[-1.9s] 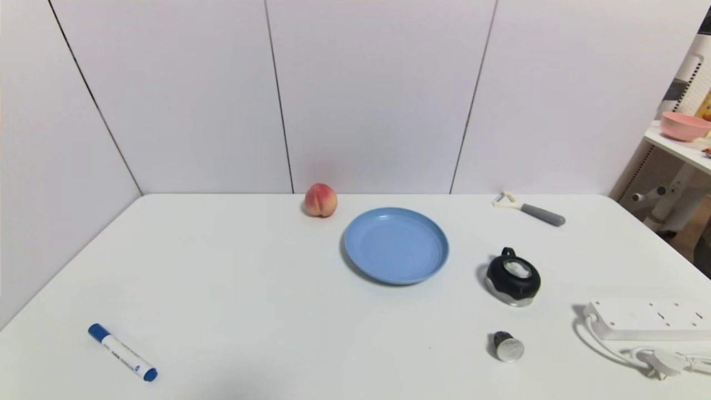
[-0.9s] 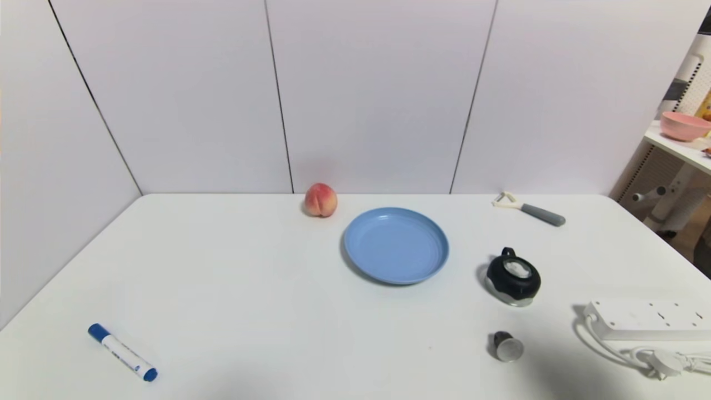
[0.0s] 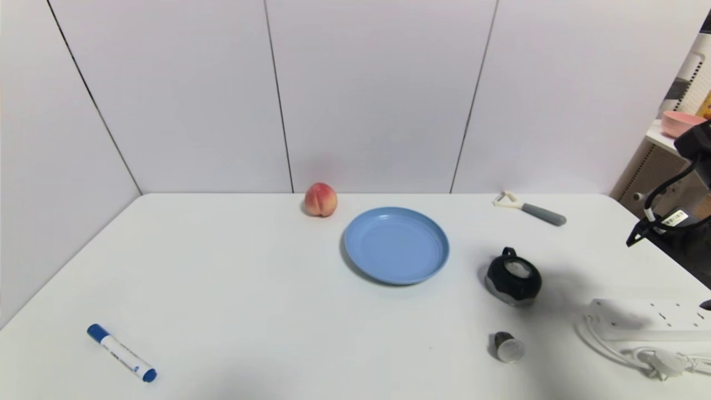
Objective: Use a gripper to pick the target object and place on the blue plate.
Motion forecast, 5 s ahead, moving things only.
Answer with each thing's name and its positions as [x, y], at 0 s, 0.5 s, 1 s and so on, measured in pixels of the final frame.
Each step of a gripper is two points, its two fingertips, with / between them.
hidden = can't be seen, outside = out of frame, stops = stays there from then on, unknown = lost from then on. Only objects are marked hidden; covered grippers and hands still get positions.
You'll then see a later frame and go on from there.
white power strip with cord: [654, 329] [654, 329] [654, 329] [654, 329] [654, 329] [652, 328] [652, 322] [655, 303] [649, 256] [632, 215] [605, 176]
robot's right gripper: [645, 245]/[709, 301] [644, 263]/[702, 319] [650, 277]/[703, 330] [647, 284]/[698, 336] [641, 289]/[692, 342] [645, 299]/[683, 336] [656, 304]/[681, 330] [664, 279]/[689, 305] [648, 223]/[677, 248] [624, 169]/[656, 192] [605, 136]/[637, 156]

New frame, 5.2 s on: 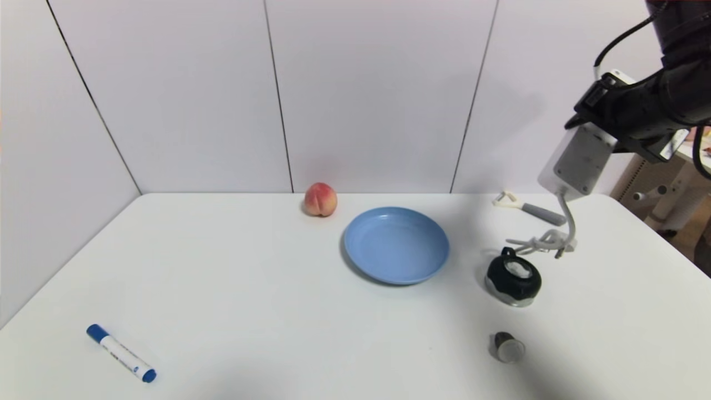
white power strip with cord: [582, 162] [505, 144] [467, 124] [442, 179] [429, 211] [421, 233] [416, 249] stops
blue plate: [396, 244] [396, 244] [396, 244] [396, 244] [403, 249] [413, 255] [420, 260] stops
robot's right gripper: [574, 122]/[605, 140] [494, 105]/[522, 121] [454, 91]/[479, 105] [426, 148]/[451, 158] [411, 202]/[435, 212] [398, 225]/[421, 234] [393, 226]/[419, 236] [388, 222]/[427, 236] [428, 196]/[483, 216] [566, 225]/[648, 238] [692, 352]/outside

